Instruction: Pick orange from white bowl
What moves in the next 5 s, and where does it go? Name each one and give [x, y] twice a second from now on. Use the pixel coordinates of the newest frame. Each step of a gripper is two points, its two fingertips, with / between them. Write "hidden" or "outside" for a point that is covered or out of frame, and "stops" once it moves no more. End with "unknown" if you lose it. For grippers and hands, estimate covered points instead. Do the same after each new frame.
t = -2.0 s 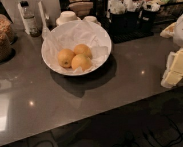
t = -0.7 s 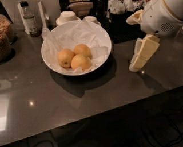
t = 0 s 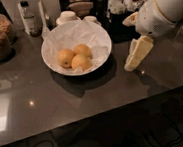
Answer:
robot gripper: [128, 69]/[123, 23] [110, 63]/[100, 22] [101, 60]/[88, 21] [99, 57]/[82, 20] [99, 54]/[80, 18] [101, 51]/[77, 19] [101, 52]/[75, 22] [99, 54]/[75, 24] [97, 55]/[74, 26] [94, 56]/[74, 30] [92, 57]/[73, 33]

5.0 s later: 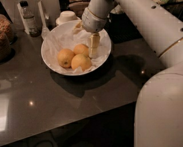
orange: [83, 52] [82, 52] [82, 52] [82, 52] [81, 52] [81, 52] [81, 52] [81, 52] [81, 52] [84, 49] [88, 44]
robot gripper: [92, 57]/[73, 33] [90, 57]/[74, 37] [88, 58]/[74, 39] [87, 59]/[73, 40] [86, 59]/[72, 41] [86, 59]/[73, 43] [85, 60]/[73, 44] [85, 60]/[75, 45] [84, 61]/[76, 45] [86, 59]/[80, 41] [89, 55]/[84, 34]

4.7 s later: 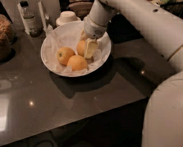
orange: [85, 49] [90, 42] [95, 35] [96, 31] [89, 30] [82, 30] [78, 30] [76, 29] [66, 26] [54, 23] [51, 23]
robot gripper: [86, 59]/[81, 40] [91, 53]/[86, 31] [95, 48]/[90, 22] [96, 46]/[91, 15] [89, 49]/[82, 12] [83, 52]/[73, 8] [79, 53]/[70, 6] [76, 54]/[68, 4] [63, 54]/[61, 1] [48, 53]/[52, 0] [44, 53]/[50, 0]

